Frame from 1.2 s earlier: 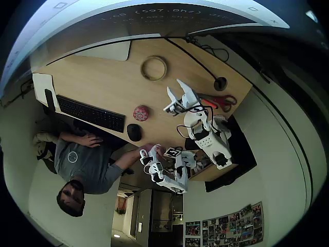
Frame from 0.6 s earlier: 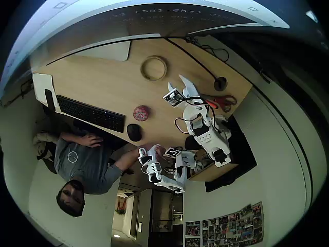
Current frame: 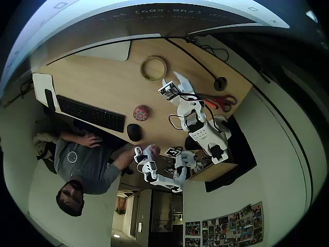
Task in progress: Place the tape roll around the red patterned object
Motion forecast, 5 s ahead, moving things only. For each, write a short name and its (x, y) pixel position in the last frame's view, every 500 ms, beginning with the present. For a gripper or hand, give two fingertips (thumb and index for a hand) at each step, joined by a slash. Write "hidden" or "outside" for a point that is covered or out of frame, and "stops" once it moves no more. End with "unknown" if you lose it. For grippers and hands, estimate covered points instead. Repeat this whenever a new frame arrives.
beige masking tape roll: (154, 68) (154, 68) (154, 68) (154, 68) (154, 69) (156, 73) (159, 78) (157, 87) (152, 109) (148, 133) (143, 140)
white robot gripper: (174, 72)/(163, 79) (173, 70)/(162, 77) (171, 69)/(161, 76) (169, 69)/(159, 75) (169, 69)/(161, 75) (169, 70)/(166, 73) (171, 72)/(167, 75) (169, 79)/(165, 82) (163, 100)/(160, 104) (158, 123)/(155, 129) (150, 130)/(148, 136)
human hand on the right: (150, 153)/(138, 150) (148, 152)/(136, 148) (146, 152)/(134, 147) (145, 151)/(133, 145) (145, 151)/(135, 144) (145, 151)/(137, 145) (146, 154)/(137, 149) (145, 162)/(136, 159) (149, 173)/(139, 174) (151, 179)/(141, 182) (147, 176)/(139, 179)

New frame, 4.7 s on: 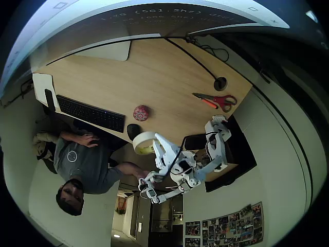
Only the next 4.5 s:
beige masking tape roll: (147, 143) (140, 137) (137, 131) (138, 124) (140, 119) (142, 113) (144, 109) stops
white robot gripper: (155, 134)/(153, 139) (147, 128)/(144, 134) (144, 121)/(142, 126) (144, 115)/(143, 119) (146, 111)/(144, 116) (147, 111)/(142, 119) (151, 112)/(145, 123) (161, 115)/(153, 127) (166, 116)/(157, 128) (167, 117)/(159, 129)
human hand on the left: (98, 145)/(99, 139) (98, 145)/(100, 139) (98, 145)/(100, 139) (98, 145)/(99, 139) (98, 145)/(99, 139) (97, 144)/(99, 139) (97, 144)/(99, 138) (97, 142)/(98, 137) (100, 140)/(101, 135) (104, 139)/(106, 133)
human hand on the right: (151, 178)/(142, 182) (144, 174)/(137, 177) (144, 167)/(135, 169) (143, 163)/(135, 164) (142, 162)/(134, 163) (143, 163)/(133, 164) (146, 164)/(134, 165) (153, 165)/(141, 167) (156, 165)/(144, 168) (157, 165)/(145, 167)

